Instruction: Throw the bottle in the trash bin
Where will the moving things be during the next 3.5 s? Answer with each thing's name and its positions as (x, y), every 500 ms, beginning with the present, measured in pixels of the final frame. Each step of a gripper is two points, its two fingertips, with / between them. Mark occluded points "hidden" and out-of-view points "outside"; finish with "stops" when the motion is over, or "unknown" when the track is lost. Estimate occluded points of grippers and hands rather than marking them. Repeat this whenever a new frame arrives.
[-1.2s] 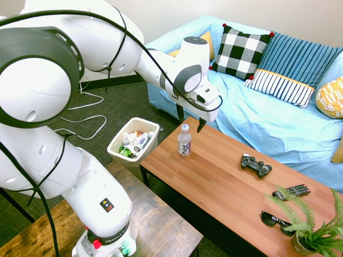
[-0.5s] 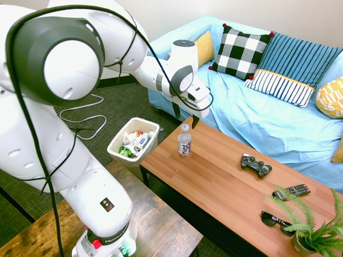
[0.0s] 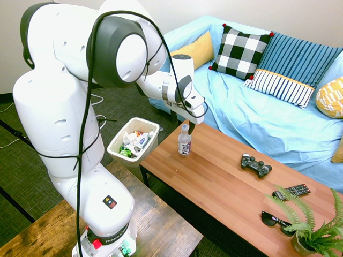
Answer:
clear plastic water bottle: (184, 141) (184, 141) (184, 141) (185, 140) (171, 120) (158, 111) (148, 119) (138, 128)
gripper: (191, 134)/(178, 125) (192, 137)/(180, 128) (191, 135)/(181, 128) (188, 132)/(183, 128) (180, 109)/(176, 107) (148, 96)/(144, 95) (140, 101)/(135, 100) (142, 98)/(136, 97)

